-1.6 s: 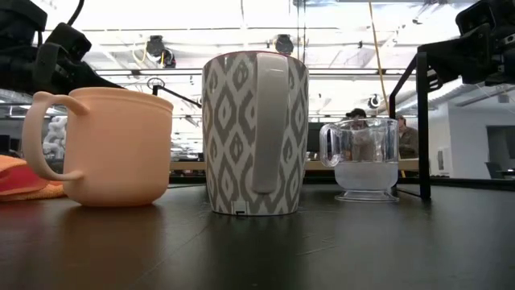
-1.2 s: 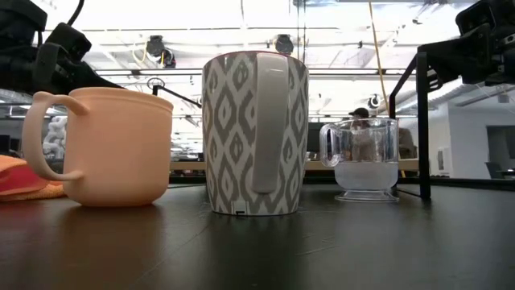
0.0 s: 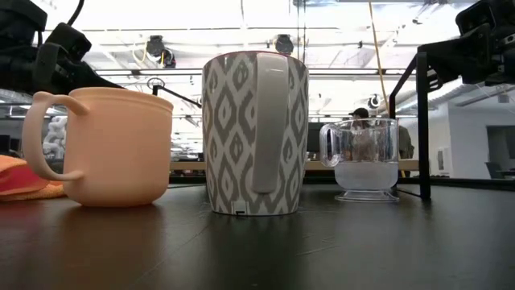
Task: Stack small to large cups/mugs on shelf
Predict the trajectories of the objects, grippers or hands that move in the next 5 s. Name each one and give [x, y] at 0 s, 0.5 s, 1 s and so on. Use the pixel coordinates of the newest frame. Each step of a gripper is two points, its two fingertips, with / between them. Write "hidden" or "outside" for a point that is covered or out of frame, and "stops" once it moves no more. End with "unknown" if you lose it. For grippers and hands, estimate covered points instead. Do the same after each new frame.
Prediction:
left gripper: [126, 91]/[122, 91] [128, 90]/[124, 90] [135, 86]/[131, 85] [136, 85]/[131, 84] [133, 83]/[129, 82] [131, 84]/[127, 84] [131, 83]/[127, 83] [131, 84]/[127, 84] [131, 85]/[127, 85] [130, 88]/[126, 88] [128, 90]/[124, 90]
right gripper: [418, 48]/[421, 51] [419, 33]/[420, 36] [415, 20]/[417, 24] [398, 19]/[399, 23] outside outside outside outside [328, 32]/[332, 34] [331, 70]/[335, 72] [339, 91]/[343, 91]

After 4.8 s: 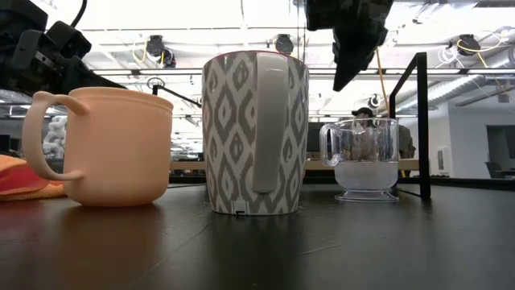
right gripper: [335, 89]/[338, 90] [346, 93]/[349, 93] [355, 90]/[358, 90] [355, 83]/[358, 84] [356, 91]/[358, 91] [357, 101]/[358, 102] [359, 112]/[357, 113] [358, 117]/[356, 118] [358, 121]/[354, 123] [357, 126]/[352, 128] [360, 131]/[355, 133]

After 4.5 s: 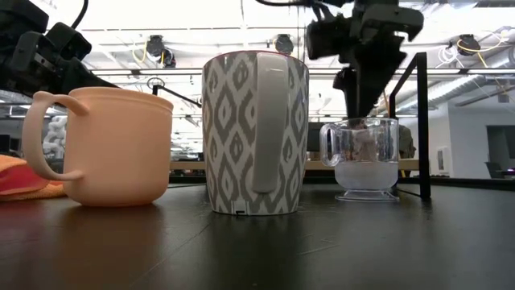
clear plastic cup: [364, 159] [364, 159] [364, 159] [365, 159] [373, 158] [370, 152] [356, 130] [348, 119] [327, 98] [321, 93] [292, 65]
right gripper: [357, 126]/[352, 128] [360, 131]/[355, 133] [362, 136]/[358, 138] [365, 141]/[360, 143] [364, 141]/[361, 143] [359, 136]/[357, 138] [344, 118]/[343, 120] [337, 109]/[335, 111] [321, 92]/[320, 94] [315, 87]/[315, 89] [292, 61]/[294, 64]

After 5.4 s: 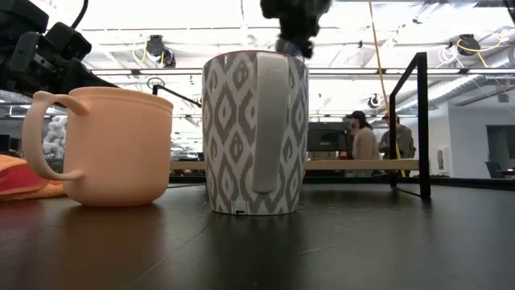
clear plastic cup: [271, 72] [256, 81] [247, 87] hidden hidden hidden hidden hidden hidden hidden hidden
right gripper: [274, 68]/[276, 70] [260, 77]/[262, 80] [249, 91]/[252, 93] [244, 106]/[246, 108] [241, 115]/[243, 116] [239, 122]/[242, 124] [241, 125]/[244, 126] [244, 130]/[246, 132] [243, 131]/[246, 133] [245, 135]/[247, 136] [247, 136]/[249, 137]

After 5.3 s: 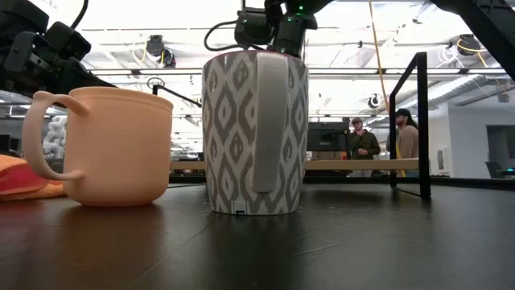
right gripper: [249, 138]/[252, 139] [249, 138]/[252, 139] [248, 137]/[249, 139] [250, 133]/[246, 136] [254, 131]/[244, 134] [259, 123]/[245, 128] [262, 114]/[248, 119] [263, 111]/[249, 116] [265, 103]/[250, 110] stops

